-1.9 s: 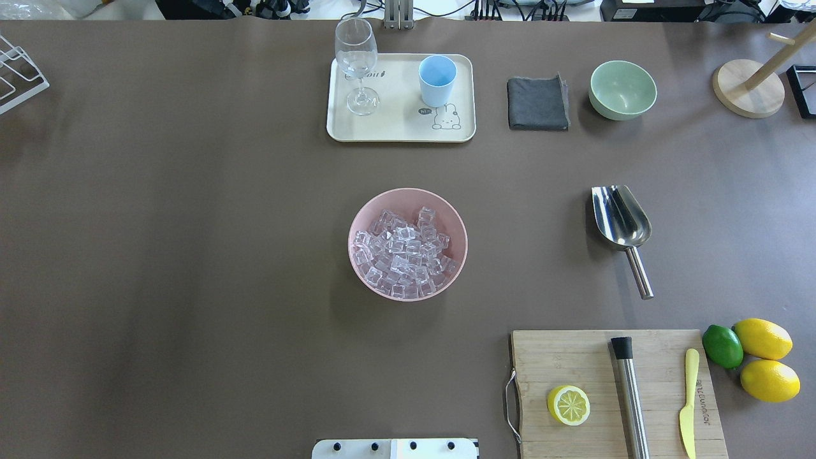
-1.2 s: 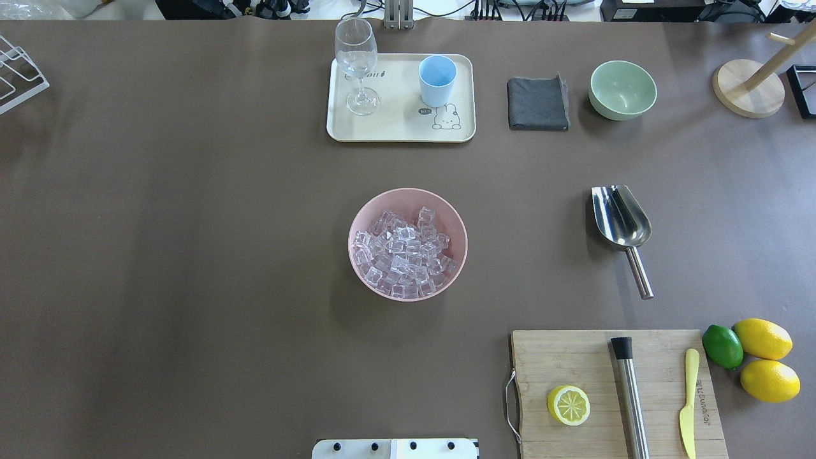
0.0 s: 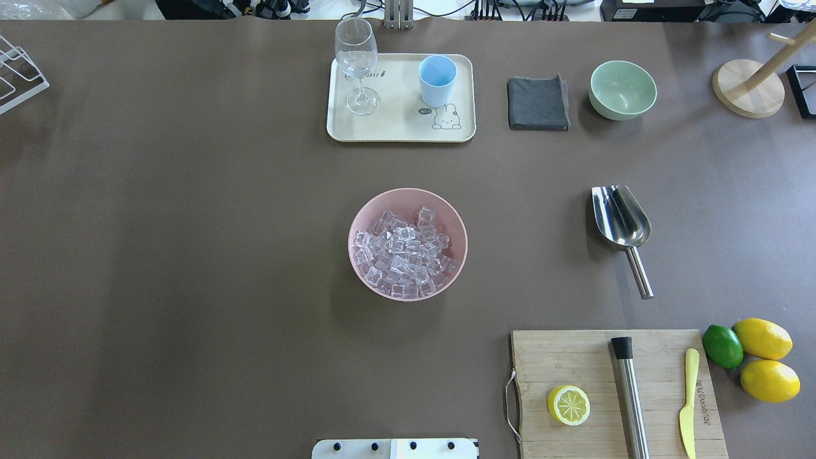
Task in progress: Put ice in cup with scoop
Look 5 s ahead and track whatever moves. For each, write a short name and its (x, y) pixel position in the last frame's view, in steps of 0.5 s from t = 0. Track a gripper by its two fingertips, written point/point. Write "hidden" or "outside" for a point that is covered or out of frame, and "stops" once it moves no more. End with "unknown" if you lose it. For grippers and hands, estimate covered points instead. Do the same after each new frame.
metal ice scoop: (624, 229) (624, 229) (624, 229) (624, 229) (624, 229) (624, 229) (624, 229) (620, 231) (605, 213) (598, 195) (598, 188)
robot's left gripper: outside outside outside/(12, 202) (103, 228)/(144, 228) (199, 261)/(240, 261) (246, 262)/(284, 260) (287, 244)/(319, 239) (318, 247)/(349, 242) (330, 250)/(354, 246) (339, 251)/(360, 248) (347, 251)/(356, 250)
robot's right gripper: outside (732, 212)/(780, 219) (666, 253)/(715, 257) (632, 271)/(681, 273) (617, 268)/(664, 267) (616, 278)/(662, 274) (618, 280)/(649, 277) (619, 280)/(630, 279) (608, 267)/(618, 264) (630, 239)/(637, 233) (643, 232)/(647, 222)

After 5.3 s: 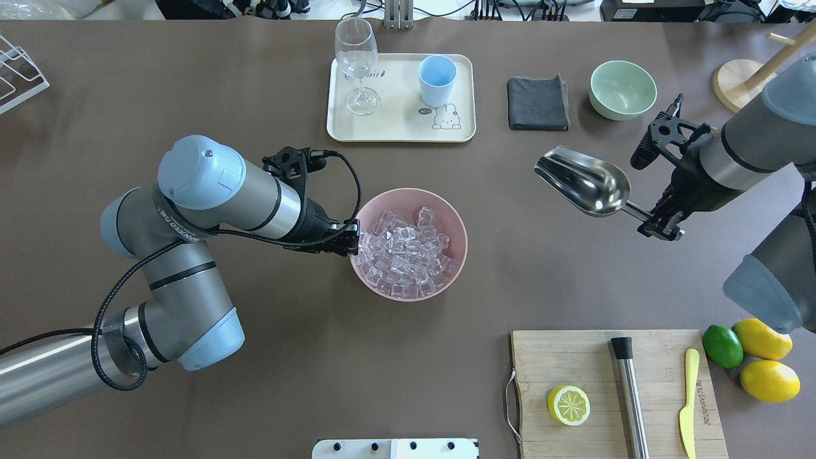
metal ice scoop: (595, 189) (571, 187) (547, 184) (526, 183) (528, 190) (514, 202) (490, 228) (493, 234) (489, 234) (474, 231) (460, 229)
robot's right gripper: (643, 221)/(646, 210) (632, 192)/(633, 181) (610, 181)/(609, 170) (592, 196)/(591, 185) (602, 207)/(601, 196) (563, 225)/(562, 213) (559, 242)/(559, 229) (562, 250)/(563, 238) (560, 249)/(560, 237) (544, 242)/(545, 230) (527, 238)/(528, 226)

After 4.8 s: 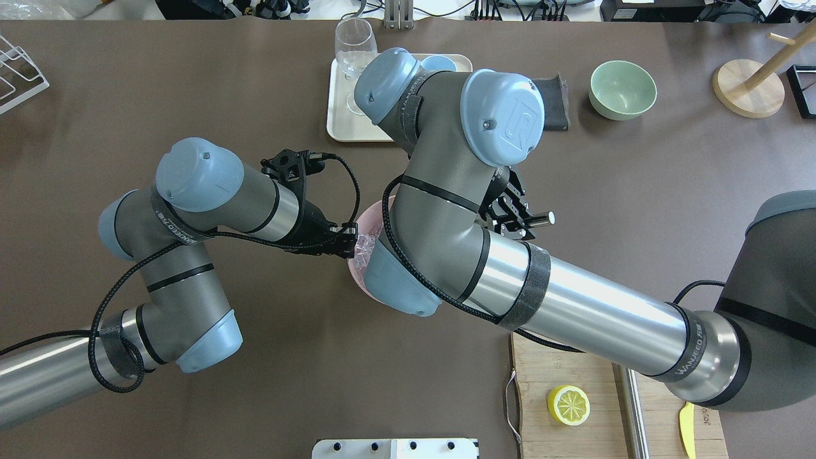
metal ice scoop: (463, 229) (457, 229) (445, 231) (430, 234) (423, 236) (428, 235) (429, 235) (423, 236) (422, 228) (425, 217) (429, 168)
robot's right gripper: (534, 239)/(535, 227) (518, 237)/(519, 226) (501, 236)/(502, 225) (490, 236)/(492, 226) (475, 241)/(478, 230) (478, 243)/(480, 233) (491, 252)/(494, 241) (480, 259)/(483, 249) (477, 265)/(481, 255) (475, 255)/(482, 246) (468, 213)/(476, 204)

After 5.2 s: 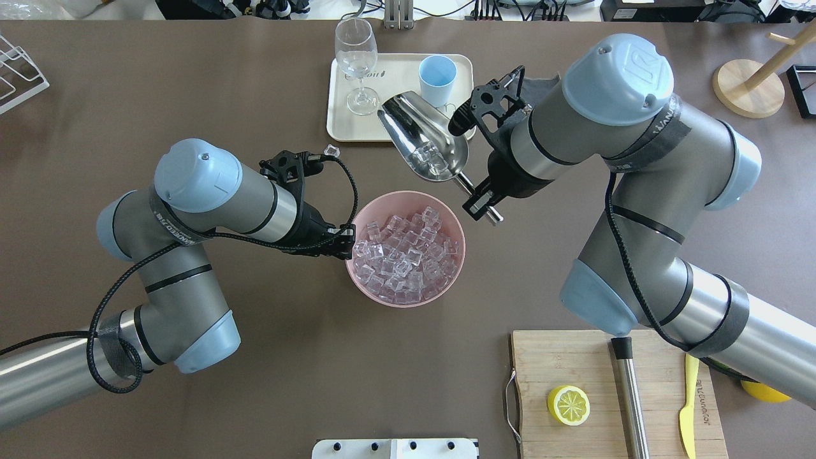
metal ice scoop: (431, 145) (469, 123) (493, 112) (492, 96) (487, 78) (483, 70) (475, 73) (467, 80) (468, 90) (473, 92) (474, 92)
robot's left gripper: (346, 255)/(349, 254) (346, 255)/(349, 254) (346, 255)/(349, 254) (346, 254)/(349, 253) (346, 254)/(349, 253) (346, 254)/(349, 253) (345, 254)/(348, 254) (340, 254)/(351, 253) (327, 253)/(359, 249) (316, 252)/(355, 247) (303, 244)/(346, 236)
robot's right gripper: (465, 202)/(473, 193) (485, 193)/(494, 186) (526, 164)/(535, 159) (513, 141)/(522, 137) (513, 122)/(523, 118) (509, 108)/(519, 104) (500, 106)/(510, 102) (488, 117)/(498, 113) (498, 125)/(508, 121) stops

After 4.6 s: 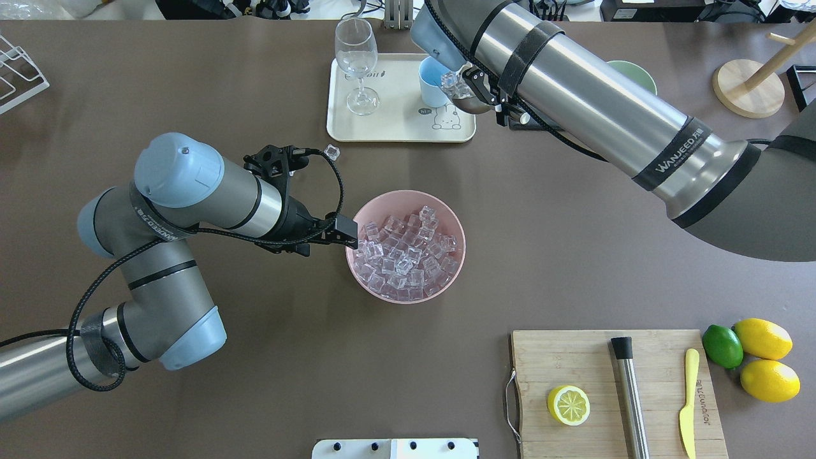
metal ice scoop: (474, 93) (474, 92) (470, 86) (494, 86) (557, 110) (602, 161) (609, 201) (601, 219) stops
robot's left gripper: (310, 250)/(353, 244) (302, 243)/(345, 236) (299, 243)/(342, 235) (255, 220)/(298, 213) (147, 172)/(192, 171) outside/(24, 153) outside outside outside outside outside
robot's right gripper: (504, 127)/(514, 123) (503, 124)/(513, 120) (501, 121)/(511, 117) (515, 110)/(526, 105) (574, 155)/(587, 152) (622, 216)/(635, 215) (620, 259)/(632, 258) (611, 272)/(622, 271) (608, 274)/(619, 273) (600, 275)/(623, 273) (596, 242)/(645, 240)

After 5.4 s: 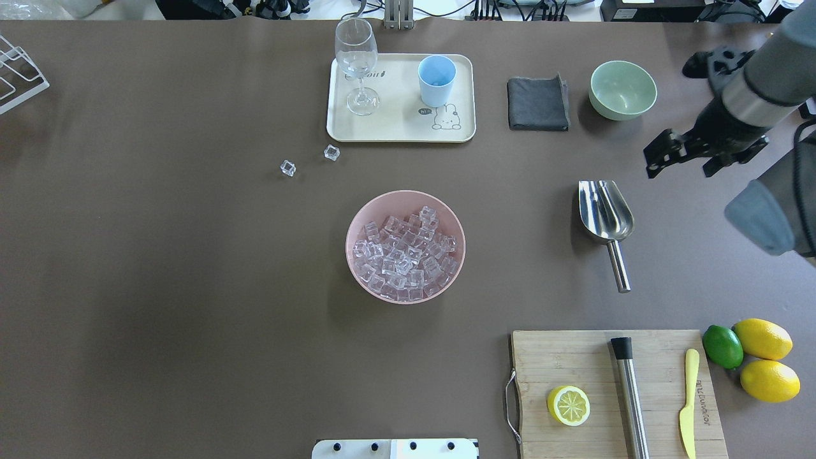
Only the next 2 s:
robot's right gripper: (672, 161)/(726, 159) outside outside stops

